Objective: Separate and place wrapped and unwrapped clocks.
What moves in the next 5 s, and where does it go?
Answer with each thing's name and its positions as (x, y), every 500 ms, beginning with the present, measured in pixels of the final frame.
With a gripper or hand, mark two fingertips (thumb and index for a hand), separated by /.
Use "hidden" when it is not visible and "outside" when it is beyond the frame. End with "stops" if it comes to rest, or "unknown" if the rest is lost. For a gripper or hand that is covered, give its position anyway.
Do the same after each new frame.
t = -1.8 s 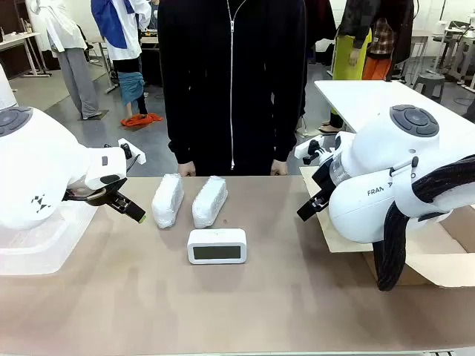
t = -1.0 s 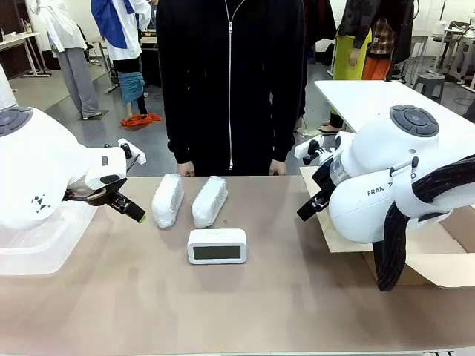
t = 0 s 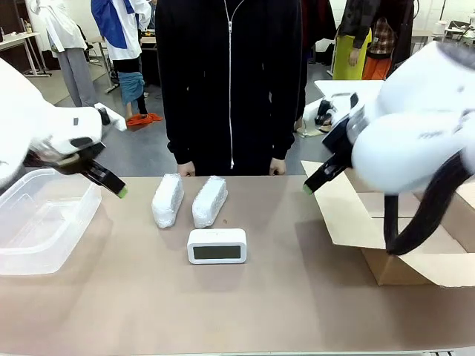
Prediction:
hand on the left: (193, 177)/(187, 182) (193, 177)/(187, 182) (194, 177)/(188, 182) (197, 177)/(189, 181) (205, 126)/(202, 135) (217, 118)/(207, 139) (223, 146)/(203, 175) (221, 147)/(204, 176) (223, 149)/(204, 178) (224, 147)/(206, 178) (226, 146)/(209, 177)
robot's left gripper: (120, 194)/(95, 178) (71, 187)/(57, 173) (61, 191)/(56, 176) (60, 191)/(54, 176) (60, 191)/(54, 176) (60, 191)/(54, 176) (60, 191)/(54, 176) (60, 191)/(54, 176) (60, 191)/(54, 176) (79, 185)/(76, 166) (188, 193)/(195, 165)
robot's right gripper: (332, 172)/(309, 189) (356, 156)/(345, 176) (360, 138)/(352, 159) stops

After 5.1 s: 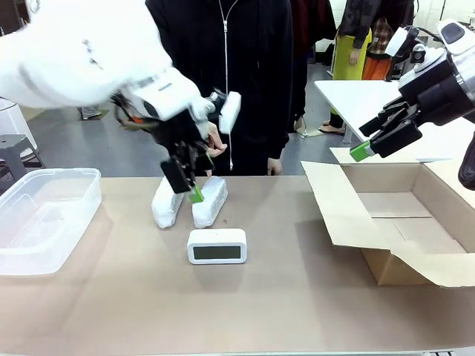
white digital clock: (217, 246) (217, 246) (217, 246) (217, 246) (217, 246) (217, 246) (217, 246) (217, 247) (197, 227) (176, 206) (161, 190)
hand on the left: (226, 145)/(210, 177) (227, 145)/(210, 177) (228, 146)/(211, 177) (228, 146)/(211, 177) (229, 146)/(211, 177) (229, 147)/(211, 177) (229, 145)/(211, 177) (229, 145)/(211, 177) (214, 155)/(201, 177) (199, 164)/(191, 178) (187, 172)/(183, 178)
robot's left gripper: (200, 200)/(209, 170) (208, 209)/(222, 179) (213, 235)/(226, 208) (215, 247)/(225, 221) (215, 251)/(222, 226) (215, 258)/(221, 233) (217, 263)/(222, 238) (218, 261)/(221, 248) (218, 258)/(220, 250) (198, 220)/(201, 206) (165, 205)/(170, 191)

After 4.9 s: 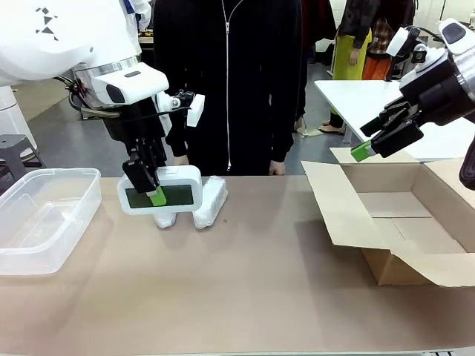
white digital clock: (160, 190) (162, 190) (163, 190) (165, 191) (145, 175) (122, 166) (83, 182) (43, 198) (40, 204) (46, 208) (49, 212)
robot's left gripper: (163, 204)/(168, 190) (167, 204)/(172, 190) (168, 204)/(173, 190) (168, 204)/(173, 190) (168, 204)/(173, 190) (114, 169)/(105, 161) (32, 185)/(12, 186) (48, 202)/(29, 202) (49, 202)/(29, 202) (62, 210)/(36, 211) (64, 213)/(34, 213)

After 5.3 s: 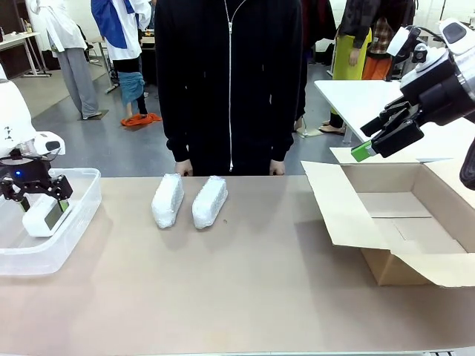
robot's left gripper: (63, 210)/(29, 211) (42, 201)/(3, 202) (12, 179)/outside (3, 163)/outside (4, 165)/outside (4, 164)/outside (4, 164)/outside (36, 150)/outside (100, 119)/(85, 114) (96, 139)/(98, 128) (97, 152)/(99, 134)

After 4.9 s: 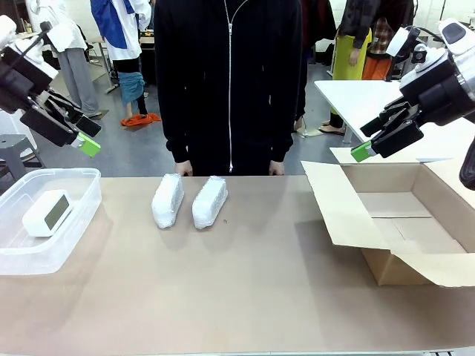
hand on the right: (270, 175)/(276, 180) (272, 171)/(278, 174) (247, 74)/(247, 69) (224, 134)/(226, 148) (225, 134)/(227, 150) (226, 135)/(228, 151) (226, 134)/(227, 151) (226, 132)/(227, 148) (229, 131)/(229, 148) stops
robot's right gripper: (364, 135)/(354, 156) (364, 135)/(354, 156) (364, 135)/(354, 156) (364, 135)/(354, 156) (364, 135)/(354, 156) (364, 135)/(354, 156) (358, 131)/(352, 156) (255, 122)/(256, 149) (204, 152)/(219, 178) (204, 153)/(222, 179) (204, 163)/(223, 184)

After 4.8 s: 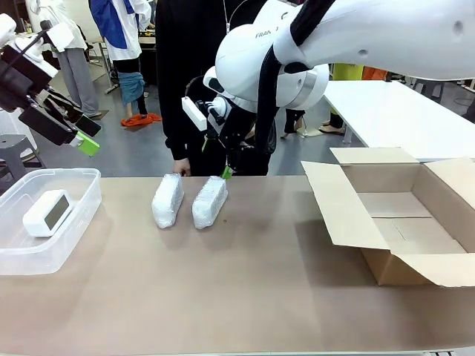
bubble-wrapped clock: (209, 202) (209, 202) (209, 202) (209, 202) (209, 202) (210, 202) (211, 202) (211, 182) (212, 166) (212, 155) (211, 151)
hand on the right: (231, 131)/(231, 148) (231, 132)/(231, 148) (231, 133)/(231, 148) outside outside outside (248, 97)/(244, 110) (267, 134)/(271, 141) (270, 161)/(276, 166) (268, 174)/(274, 179) (268, 174)/(274, 179)
robot's right gripper: (207, 154)/(224, 178) (195, 177)/(218, 192) (196, 185)/(222, 195) (199, 187)/(224, 198) (198, 192)/(222, 203) (204, 199)/(219, 205) (209, 201)/(212, 203) (204, 182)/(219, 188) (205, 145)/(221, 154) stops

